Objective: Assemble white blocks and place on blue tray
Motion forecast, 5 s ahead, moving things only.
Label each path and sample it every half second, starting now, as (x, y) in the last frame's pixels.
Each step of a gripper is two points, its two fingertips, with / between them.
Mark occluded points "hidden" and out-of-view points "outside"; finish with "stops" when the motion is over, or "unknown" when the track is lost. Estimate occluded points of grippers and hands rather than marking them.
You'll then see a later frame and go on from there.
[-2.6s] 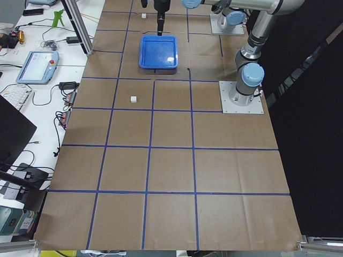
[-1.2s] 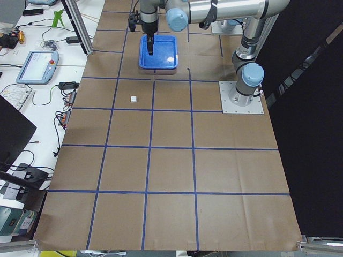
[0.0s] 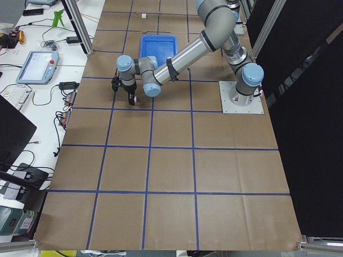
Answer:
white block: (133, 99) (133, 98) (135, 92) (141, 73) (147, 62) (154, 57) (160, 52) (162, 53) stops
white block: (144, 16) (144, 16) (144, 16) hidden hidden hidden (144, 16) (142, 12) (144, 12) (148, 15) (152, 17)
robot's left gripper: (133, 104)/(134, 93) (134, 102)/(134, 97) (133, 99)/(133, 94) (137, 77)/(140, 73) (146, 59)/(150, 57) (155, 50)/(160, 50) (159, 52)/(164, 51) (161, 55)/(166, 54) (160, 55)/(166, 55) (157, 49)/(166, 49) (160, 37)/(173, 35)
robot's right gripper: outside outside outside (149, 7)/(138, 7) (149, 16)/(139, 15) (150, 17)/(140, 17) (147, 19)/(143, 18) (145, 16)/(141, 16) (145, 10)/(141, 10) (152, 14)/(147, 13) (155, 20)/(151, 20)

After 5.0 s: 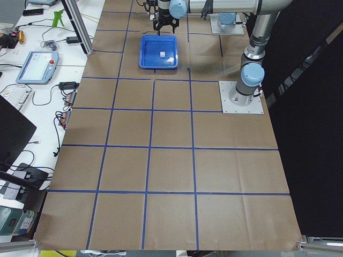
white block: (152, 17) (152, 29) (155, 37) (158, 44) (161, 49) stops
robot's left gripper: (160, 37)/(173, 35) (163, 39)/(175, 33) (164, 40)/(169, 30) (165, 39)/(167, 28) stops
robot's right gripper: (155, 20)/(151, 20) (155, 31)/(151, 31) (160, 43)/(155, 42) (164, 49)/(159, 48) (165, 52)/(161, 51) stops

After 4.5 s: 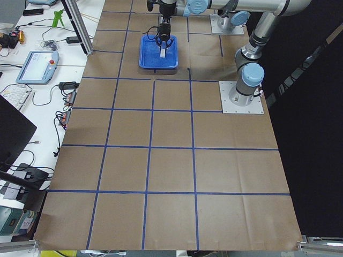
robot's right gripper: (166, 54)/(162, 53) (166, 54)/(161, 54) (166, 54)/(161, 54) (169, 53)/(158, 52) (167, 50)/(155, 48) (165, 40)/(153, 38) (164, 25)/(154, 22) (161, 11)/(155, 5) outside outside outside

